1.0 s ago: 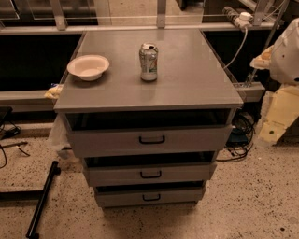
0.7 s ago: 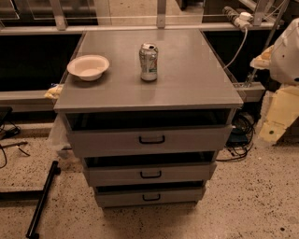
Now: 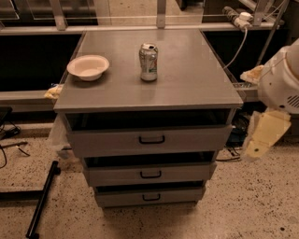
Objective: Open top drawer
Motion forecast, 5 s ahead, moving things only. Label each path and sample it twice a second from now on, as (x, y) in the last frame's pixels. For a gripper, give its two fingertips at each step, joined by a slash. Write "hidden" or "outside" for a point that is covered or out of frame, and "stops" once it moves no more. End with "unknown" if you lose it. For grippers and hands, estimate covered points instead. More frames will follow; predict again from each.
white gripper with yellow fingers: (241, 77)/(248, 160) (220, 95)/(228, 173) (200, 111)/(209, 182) (192, 117)/(200, 184) (194, 118)/(202, 185) (196, 121)/(203, 185) (198, 124)/(205, 186) (196, 124)/(202, 182) (191, 121)/(198, 176) (187, 119)/(193, 171) (184, 120)/(192, 170)

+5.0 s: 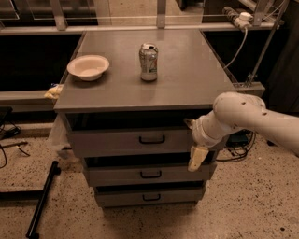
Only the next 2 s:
gray drawer with black handle: (149, 138) (149, 139) (149, 140) (150, 144) (150, 150)
white gripper with yellow fingers: (184, 120)/(192, 170) (185, 121)/(194, 174) (187, 123)/(197, 176) (189, 128)/(203, 182) (191, 136)/(210, 190)

